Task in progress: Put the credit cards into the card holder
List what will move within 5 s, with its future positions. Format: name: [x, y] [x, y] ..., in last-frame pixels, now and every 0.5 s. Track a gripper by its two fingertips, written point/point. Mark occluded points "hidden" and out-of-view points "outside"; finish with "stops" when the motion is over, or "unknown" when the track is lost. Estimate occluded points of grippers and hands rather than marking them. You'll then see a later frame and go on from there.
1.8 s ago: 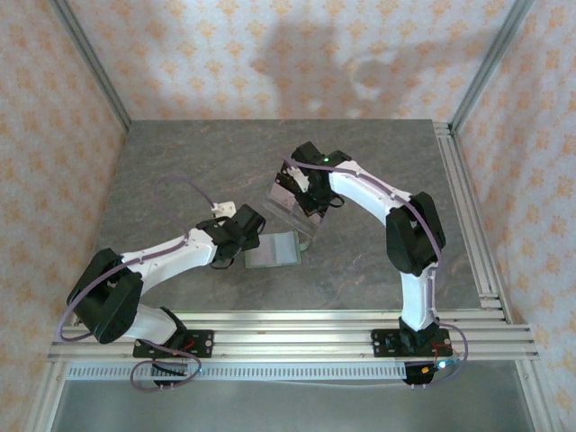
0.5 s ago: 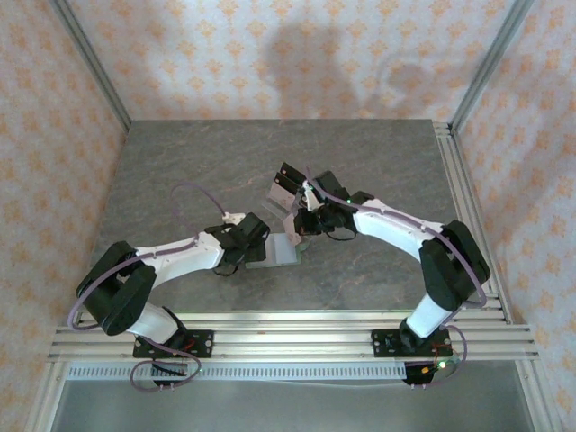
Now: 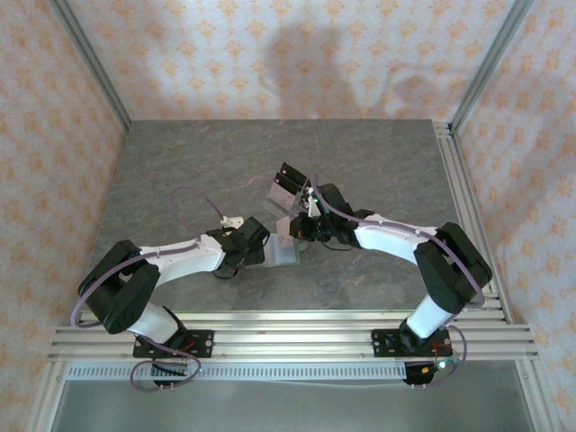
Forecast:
pale pink credit card: [284, 231] [282, 241] [278, 241] [279, 244] [279, 246] [277, 246] [275, 247] stops
robot's right gripper: [290, 231]/[290, 231] [287, 240]/[287, 240] [284, 240]/[284, 240] [286, 244]/[286, 244] [288, 244]/[288, 244] [285, 246]/[285, 246] [283, 245]/[283, 245] [282, 245]/[282, 245] [282, 245]/[282, 245] [280, 243]/[280, 243] [277, 241]/[277, 241]

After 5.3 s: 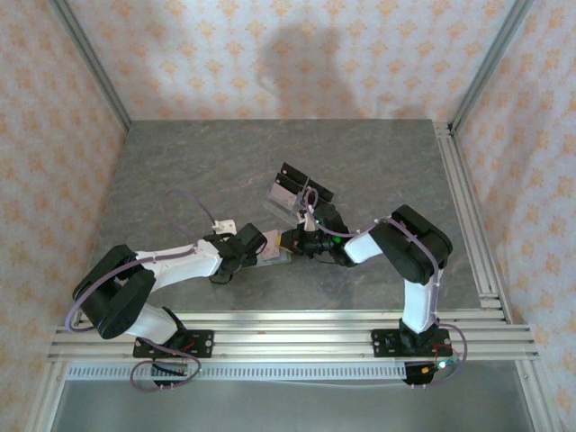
robot's left gripper: [212, 258]/[244, 252] [212, 258]/[243, 252] [212, 258]/[244, 252] [212, 258]/[243, 252] [212, 258]/[243, 252] [212, 258]/[243, 252] [212, 258]/[243, 252] [212, 258]/[243, 252] [211, 259]/[243, 253] [211, 259]/[242, 253] [200, 260]/[232, 253]

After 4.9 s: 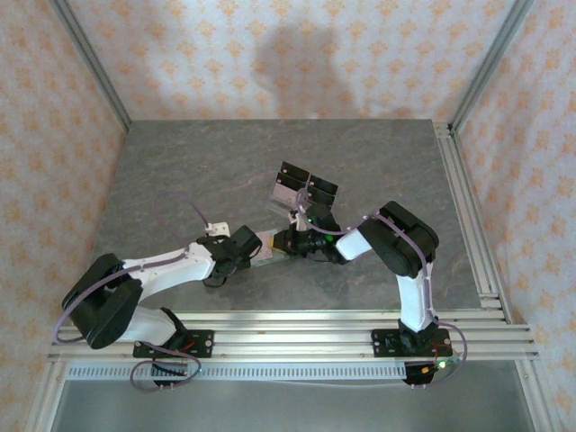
green card holder with clear sleeves: [262, 247] [262, 247] [263, 247] [264, 247] [264, 247] [264, 247] [275, 247] stops
robot's left gripper: [205, 260]/[237, 254] [193, 265]/[225, 259] [194, 267]/[225, 260] [194, 266]/[226, 260] [194, 266]/[226, 260] [194, 266]/[226, 260] [194, 266]/[226, 260] [199, 260]/[231, 254] stops
robot's right gripper: [269, 245]/[269, 245] [269, 245]/[269, 245] [270, 247]/[270, 247] [270, 247]/[270, 247] [266, 248]/[266, 248] [260, 246]/[267, 249] [276, 245]/[286, 247] [285, 238]/[286, 238] [287, 246]/[287, 246] [280, 248]/[280, 248] [270, 248]/[270, 248]

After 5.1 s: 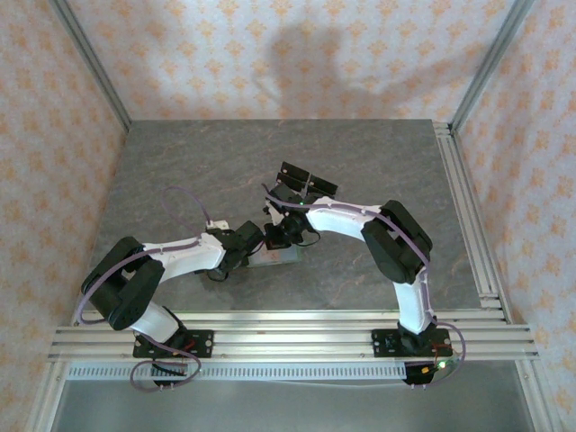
robot's right gripper: [270, 247]/[270, 247] [278, 239]/[278, 239] [281, 242]/[281, 242] [278, 244]/[278, 244] [274, 244]/[274, 244] [268, 245]/[268, 245] [271, 247]/[274, 246] [270, 249]/[270, 249] [271, 252]/[271, 252] [267, 246]/[275, 245] [277, 235]/[289, 233]

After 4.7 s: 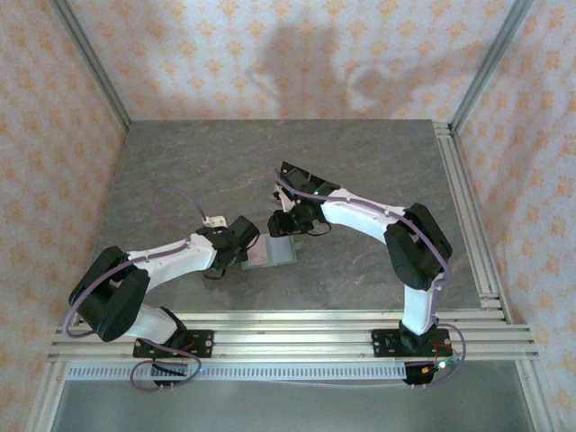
robot's left gripper: [201, 255]/[233, 249] [204, 255]/[236, 249] [206, 254]/[238, 248] [210, 250]/[242, 243] [215, 252]/[246, 246] stops
robot's right gripper: [273, 233]/[284, 232] [278, 236]/[289, 233] [277, 235]/[289, 231] [271, 228]/[282, 224] [273, 233]/[284, 229] [273, 239]/[284, 235] [276, 243]/[288, 239] [278, 246]/[289, 241] [273, 246]/[284, 242] [268, 246]/[278, 244] [264, 245]/[274, 245]

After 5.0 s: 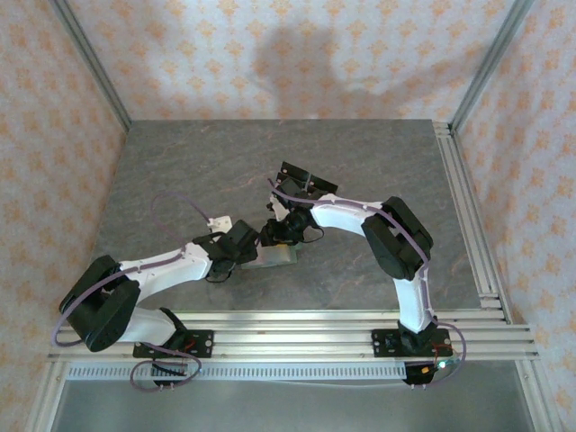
robot's left gripper: [215, 254]/[246, 246] [214, 253]/[246, 245] [212, 255]/[243, 247] [212, 256]/[243, 248] [213, 259]/[244, 251] [213, 259]/[244, 251] [215, 258]/[246, 250] [223, 257]/[254, 251] [227, 256]/[258, 252] [227, 260]/[258, 256] [237, 260]/[268, 259]
robot's right gripper: [264, 245]/[274, 245] [261, 243]/[272, 244] [251, 238]/[261, 238] [254, 239]/[265, 238] [271, 232]/[283, 229] [273, 238]/[285, 235] [261, 246]/[272, 244] [260, 247]/[272, 245] [263, 245]/[274, 244] [258, 247]/[269, 246] [256, 247]/[268, 246]

